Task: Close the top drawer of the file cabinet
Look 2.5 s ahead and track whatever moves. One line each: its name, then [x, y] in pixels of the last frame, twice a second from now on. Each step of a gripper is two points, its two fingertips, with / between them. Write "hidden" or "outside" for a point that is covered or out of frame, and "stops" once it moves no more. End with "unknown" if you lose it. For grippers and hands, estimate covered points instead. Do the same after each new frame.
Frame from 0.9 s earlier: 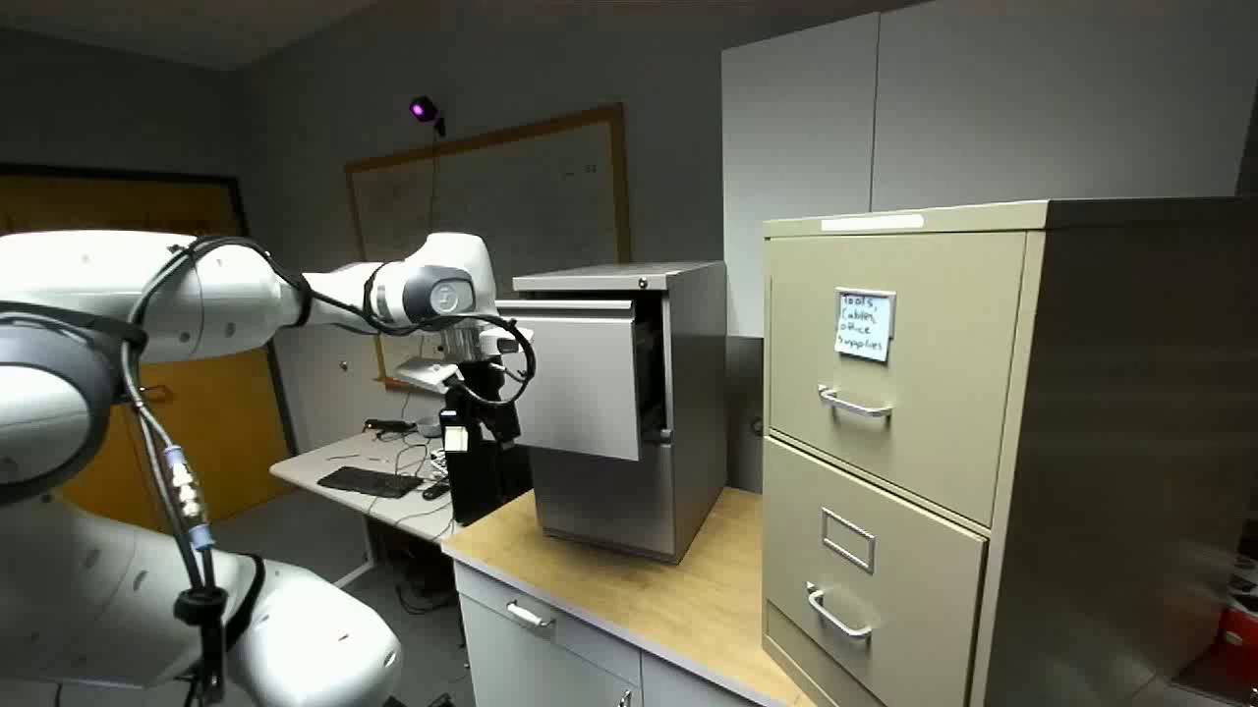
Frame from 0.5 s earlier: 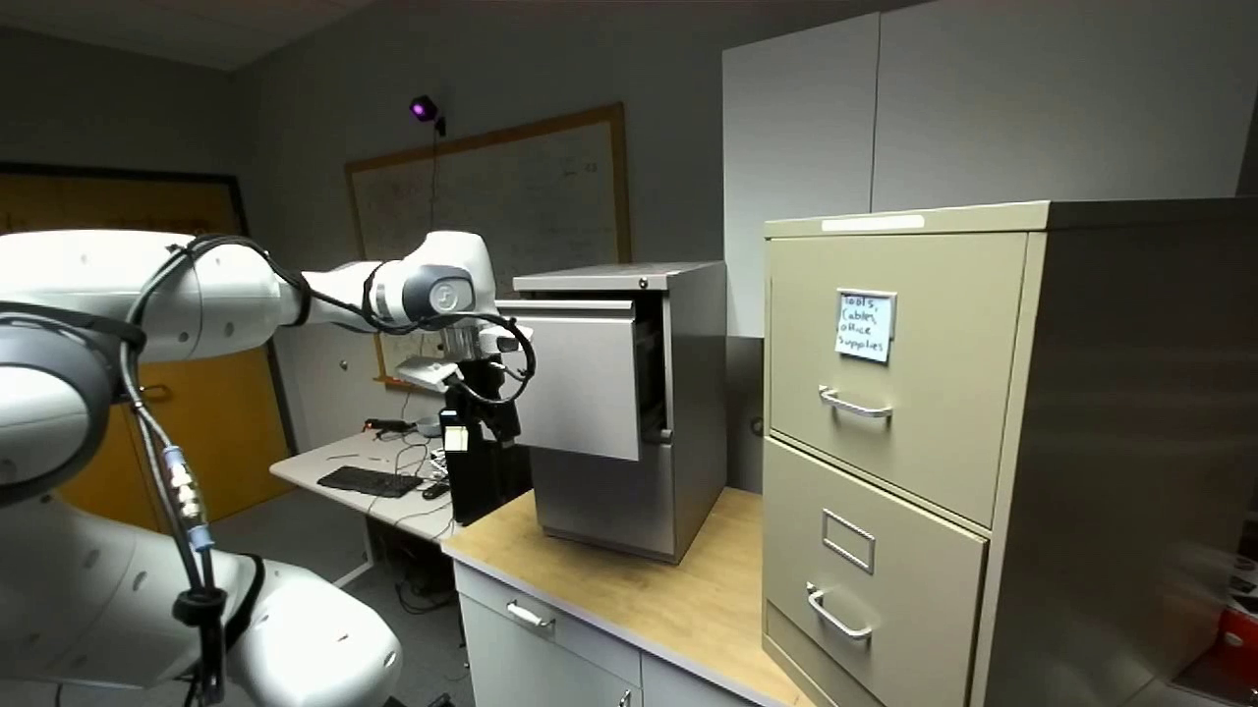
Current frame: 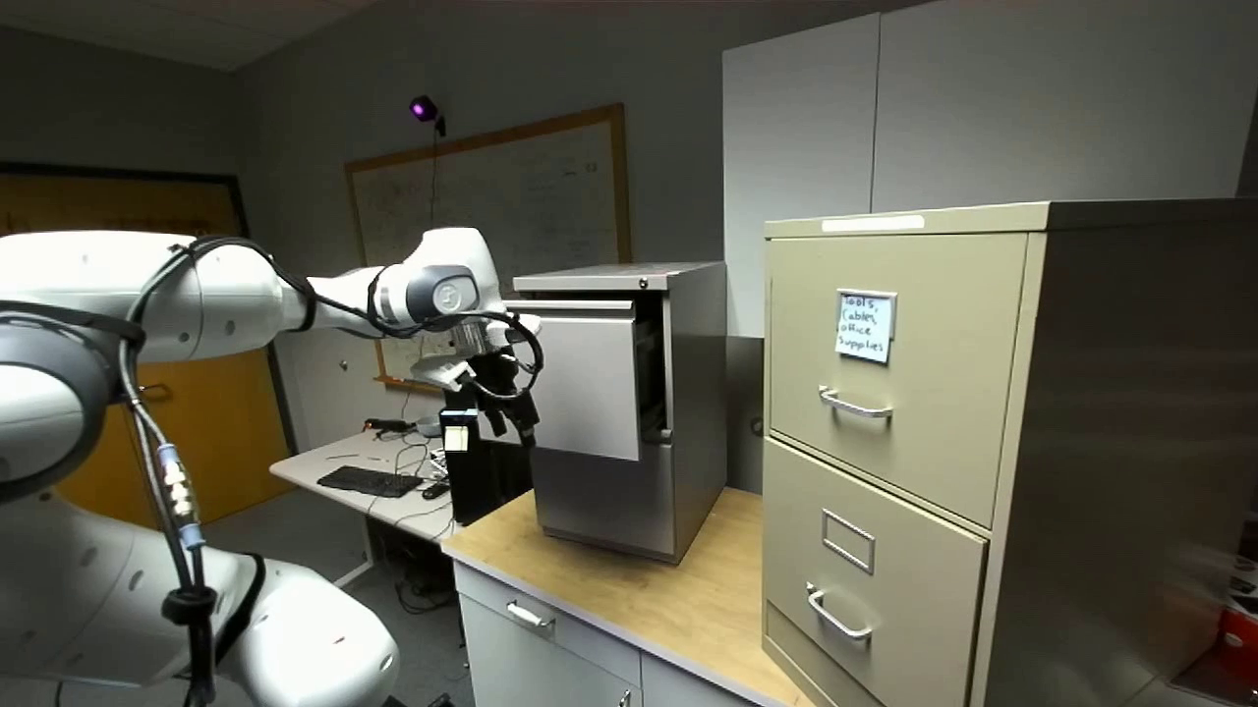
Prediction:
gray file cabinet drawer: [564, 375] [564, 375] [567, 374] [572, 371] [581, 366] [590, 361]
gripper: [530, 445]/[504, 433] [587, 387]/[568, 378] [610, 336]/[606, 334] [613, 316]/[613, 316] [621, 309]/[621, 309] [633, 305]/[633, 304]

